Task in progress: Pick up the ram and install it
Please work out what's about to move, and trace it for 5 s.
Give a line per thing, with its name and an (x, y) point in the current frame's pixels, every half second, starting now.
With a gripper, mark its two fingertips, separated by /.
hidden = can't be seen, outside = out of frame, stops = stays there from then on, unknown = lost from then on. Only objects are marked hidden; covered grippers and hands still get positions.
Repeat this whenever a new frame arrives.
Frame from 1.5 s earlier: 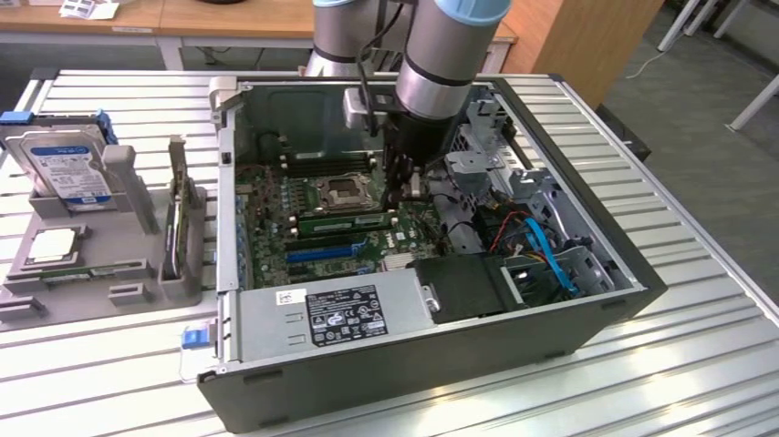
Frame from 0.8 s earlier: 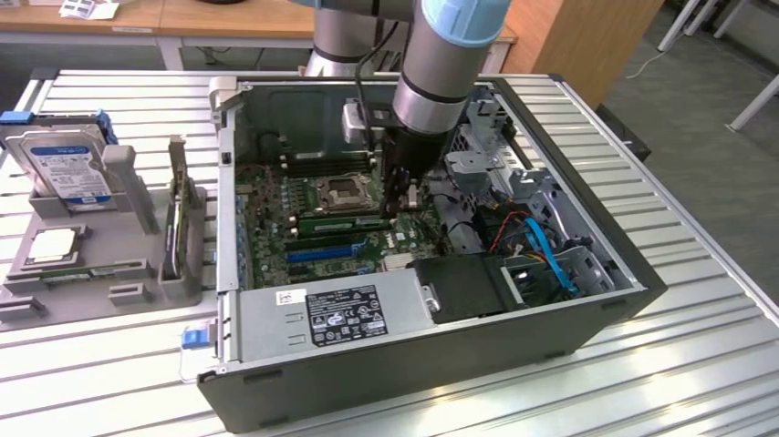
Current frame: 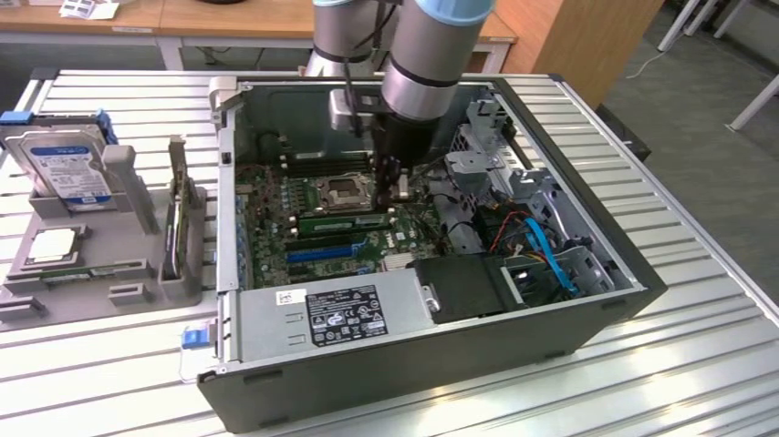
gripper: (378, 207)/(378, 207) (363, 209)/(363, 209) (348, 212)/(348, 212) (328, 216)/(328, 216) (306, 219)/(306, 220) (305, 214)/(306, 215) (305, 216)/(305, 216) (305, 221)/(305, 222) (305, 223)/(305, 223) (305, 224)/(305, 224) (311, 219)/(311, 219)

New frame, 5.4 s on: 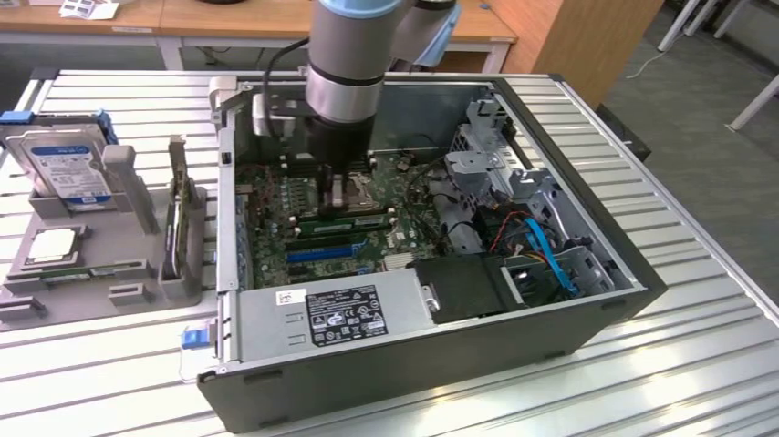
gripper: (325, 217)/(325, 218) (341, 216)/(341, 216) (357, 214)/(357, 214) (364, 203)/(365, 203) (368, 191)/(368, 191) (372, 179)/(372, 179) (375, 166)/(376, 166) (377, 158)/(377, 158) stops

